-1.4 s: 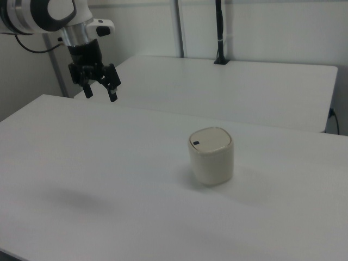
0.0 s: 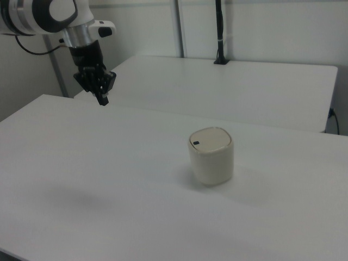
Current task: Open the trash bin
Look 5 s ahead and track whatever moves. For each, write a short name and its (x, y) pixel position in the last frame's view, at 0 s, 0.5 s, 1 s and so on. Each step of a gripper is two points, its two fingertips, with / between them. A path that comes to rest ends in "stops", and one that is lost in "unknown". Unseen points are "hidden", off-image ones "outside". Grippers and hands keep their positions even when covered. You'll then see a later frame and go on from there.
cream trash bin lid: (212, 139) (212, 139) (212, 139) (212, 139) (212, 139) (213, 136) (219, 127) (221, 123) stops
gripper: (107, 105)/(103, 104) (113, 110)/(113, 110) (153, 120)/(153, 120) (188, 127)/(188, 127) (202, 138)/(202, 138) (203, 141)/(203, 141) (192, 125)/(192, 125) (147, 109)/(147, 109) (123, 104)/(120, 104) (129, 102)/(109, 100) (123, 101)/(100, 97)

